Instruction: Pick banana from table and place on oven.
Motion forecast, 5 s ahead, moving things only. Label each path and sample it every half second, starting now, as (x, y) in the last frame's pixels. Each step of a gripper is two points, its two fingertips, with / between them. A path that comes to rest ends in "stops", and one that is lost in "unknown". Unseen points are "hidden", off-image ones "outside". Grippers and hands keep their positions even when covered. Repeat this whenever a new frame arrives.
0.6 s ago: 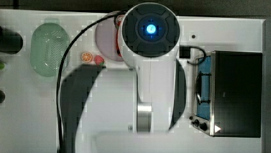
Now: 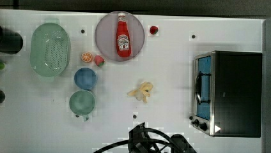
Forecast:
peeled banana: (141, 92) (141, 92) (141, 92) (141, 92) (141, 92) (141, 92) (141, 91) (142, 91) (142, 91) (173, 97) (213, 102)
gripper: outside/(142, 132) (155, 115)/(136, 91) (149, 107)/(135, 90) (150, 96)/(139, 80) (151, 103)/(140, 90) (146, 93)/(140, 86) (144, 90)/(141, 86) (146, 93)/(142, 88) (149, 95)/(142, 86) (187, 100)/(182, 92) (232, 99)/(226, 92)

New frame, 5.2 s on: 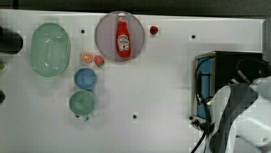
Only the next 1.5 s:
gripper: (239, 98)/(232, 91) (244, 103)/(234, 96) (256, 99)/(235, 85) (248, 94)/(224, 81)

